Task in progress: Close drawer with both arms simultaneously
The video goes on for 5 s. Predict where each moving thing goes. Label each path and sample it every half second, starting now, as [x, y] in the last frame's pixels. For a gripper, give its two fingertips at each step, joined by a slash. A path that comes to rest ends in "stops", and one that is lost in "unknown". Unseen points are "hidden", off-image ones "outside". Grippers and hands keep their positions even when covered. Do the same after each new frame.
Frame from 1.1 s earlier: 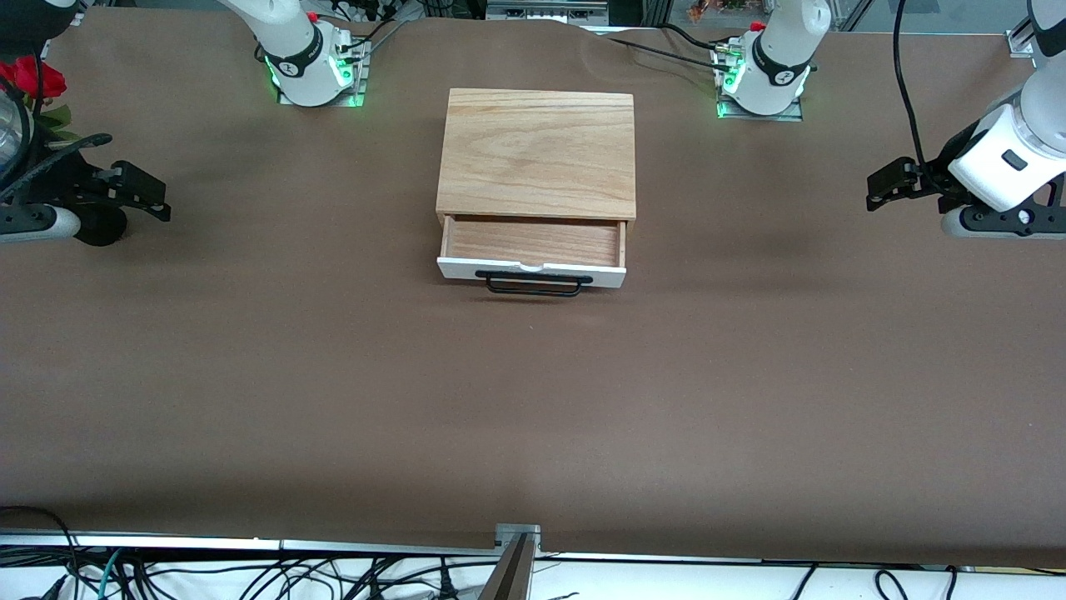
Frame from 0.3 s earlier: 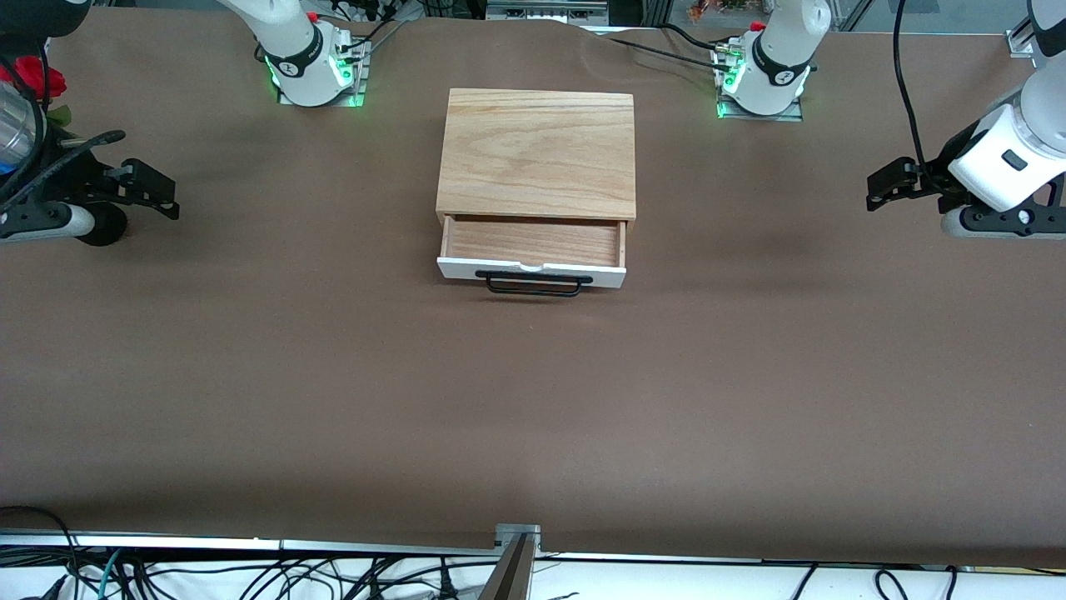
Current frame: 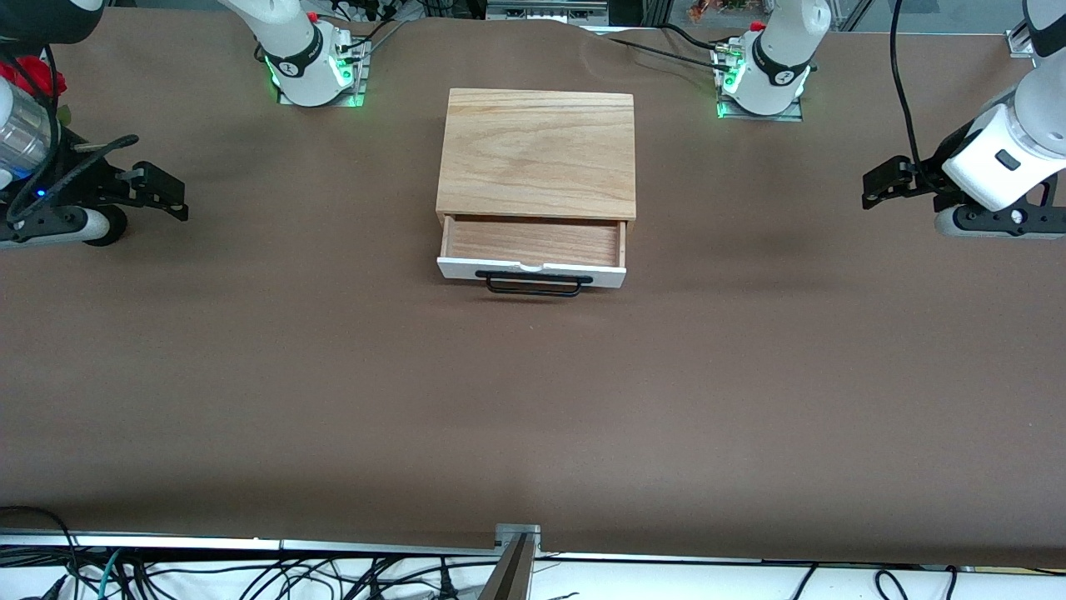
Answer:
white-fronted wooden drawer: [533, 232] [533, 232] [533, 232] [533, 232] [533, 232] [533, 232] [533, 232] [533, 230] [534, 219] [535, 204] [536, 186]
robot's left gripper: [863, 203]/[928, 205] [834, 207]/[895, 212] [722, 262]/[768, 271] [630, 294]/[673, 305] [587, 295]/[628, 305] [579, 291]/[619, 300] [579, 287]/[618, 295] [572, 282]/[611, 291] [560, 272]/[599, 282] [562, 244]/[601, 255] [565, 222]/[604, 234]
robot's right gripper: [116, 223]/[183, 216] [116, 224]/[183, 216] [118, 224]/[186, 216] [136, 224]/[202, 215] [248, 262]/[300, 248] [387, 301]/[433, 294] [440, 292]/[483, 288] [451, 279]/[491, 275] [450, 273]/[490, 270] [458, 249]/[499, 244] [460, 234]/[500, 228]

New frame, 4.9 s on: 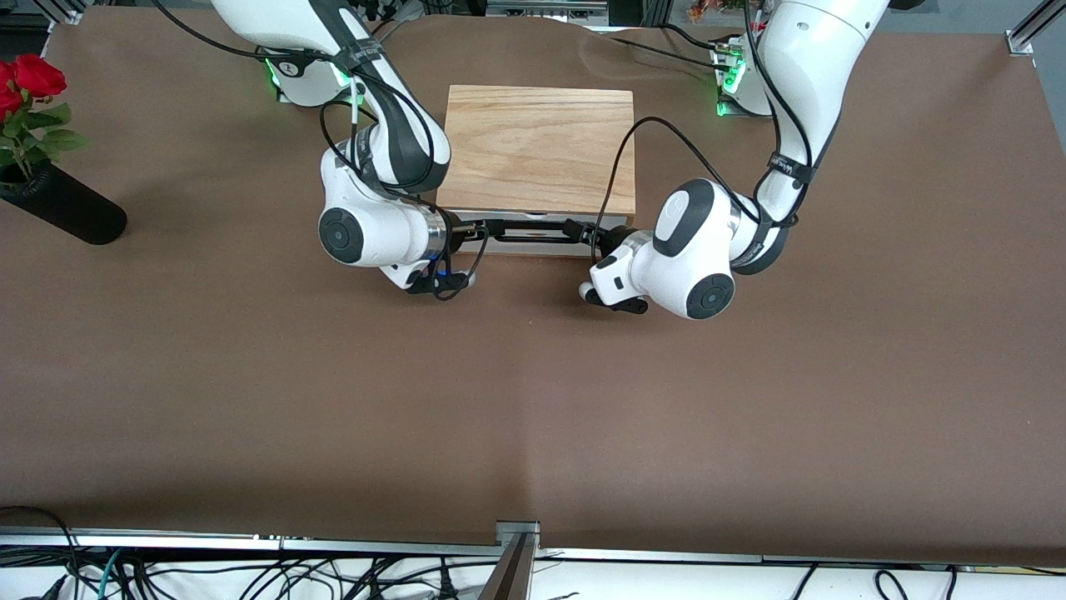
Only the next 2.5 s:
robot's left gripper: [565, 223]/[604, 235] [568, 221]/[606, 233] [655, 254]/[697, 267] [789, 262]/[851, 272] [851, 233]/[919, 238] [841, 225]/[906, 230]
robot's right gripper: [460, 236]/[500, 230] [459, 233]/[499, 228] [403, 252]/[444, 248] [283, 285]/[336, 282] [176, 257]/[236, 255] [115, 207]/[181, 204]

